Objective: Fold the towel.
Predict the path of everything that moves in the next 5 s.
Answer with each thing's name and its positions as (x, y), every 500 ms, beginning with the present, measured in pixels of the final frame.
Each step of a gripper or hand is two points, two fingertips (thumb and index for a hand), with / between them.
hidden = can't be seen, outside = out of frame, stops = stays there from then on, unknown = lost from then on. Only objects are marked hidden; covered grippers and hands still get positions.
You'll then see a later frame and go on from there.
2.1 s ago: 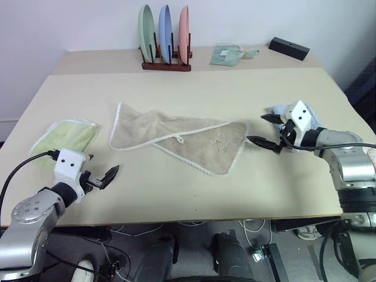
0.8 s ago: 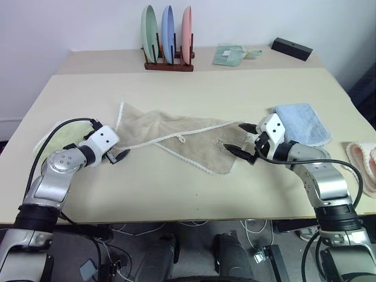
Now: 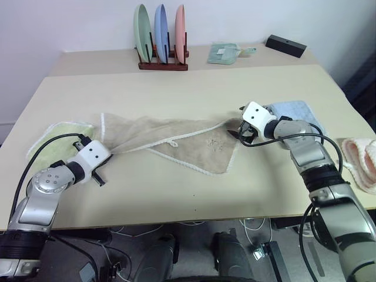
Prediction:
beige towel: (175, 140) (169, 141) (172, 132) (174, 120) (180, 148) (177, 147) (176, 145) (176, 145) (178, 145) (179, 145) (184, 145)
left gripper: (110, 153)/(113, 155) (106, 159)/(109, 160) (104, 145)/(107, 148) (102, 129)/(105, 132) (98, 170)/(101, 173) (105, 149)/(108, 151) (103, 140)/(113, 147) (96, 133)/(114, 143) (114, 135)/(131, 146) (158, 146)/(172, 163) (182, 154)/(195, 171)
right gripper: (239, 108)/(227, 130) (231, 120)/(228, 123) (242, 116)/(239, 119) (255, 110)/(253, 114) (267, 144)/(264, 149) (254, 131)/(251, 136) (250, 121)/(245, 131) (254, 112)/(246, 128) (258, 125)/(245, 138) (252, 149)/(240, 153) (251, 138)/(248, 141)

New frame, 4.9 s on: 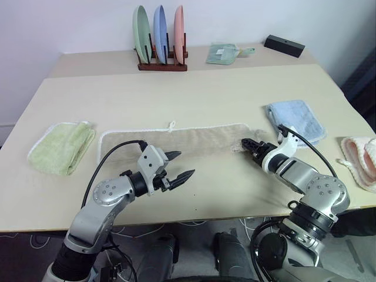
beige towel: (179, 145) (205, 145) (189, 147) (188, 146) (188, 146) (188, 146) (190, 146) (184, 145) (156, 140) (169, 142) (181, 145)
left gripper: (182, 153)/(195, 170) (182, 157)/(196, 174) (183, 154)/(196, 171) (179, 153)/(194, 169) (172, 151)/(188, 164) (155, 157)/(171, 164) (142, 159)/(146, 157) (129, 149)/(133, 148) (109, 126)/(113, 125) (154, 143)/(158, 144) (199, 160)/(203, 164)
right gripper: (246, 139)/(241, 142) (272, 132)/(273, 139) (225, 141)/(222, 148) (214, 142)/(205, 156) (218, 129)/(214, 133) (209, 130)/(204, 141) (196, 123)/(189, 153) (193, 129)/(186, 159) (199, 131)/(192, 161) (204, 132)/(196, 160) (209, 133)/(200, 160)

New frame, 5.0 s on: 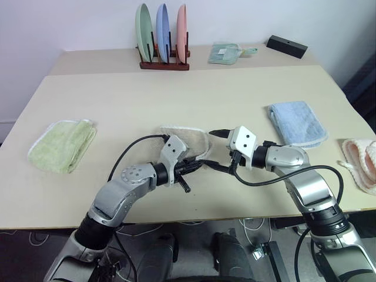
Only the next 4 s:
beige towel: (181, 145) (181, 146) (181, 147) (180, 147) (180, 147) (177, 147) (293, 81) (303, 106) (307, 116)
left gripper: (199, 160)/(203, 164) (187, 152)/(194, 158) (174, 146)/(180, 150) (162, 140)/(166, 142) (146, 150)/(152, 153) (147, 150)/(153, 153) (166, 147)/(171, 151) (174, 147)/(179, 151) (177, 147)/(182, 152)
right gripper: (209, 133)/(200, 160) (208, 134)/(200, 155) (208, 135)/(200, 149) (207, 136)/(200, 143) (205, 150)/(200, 151) (193, 146)/(195, 149) (300, 79)/(300, 86) (313, 108)/(311, 112) (337, 109)/(333, 114)
human hand: outside outside outside outside (361, 84)/(364, 88) (349, 79)/(352, 83) outside (351, 76)/(355, 80) (351, 78)/(355, 82)

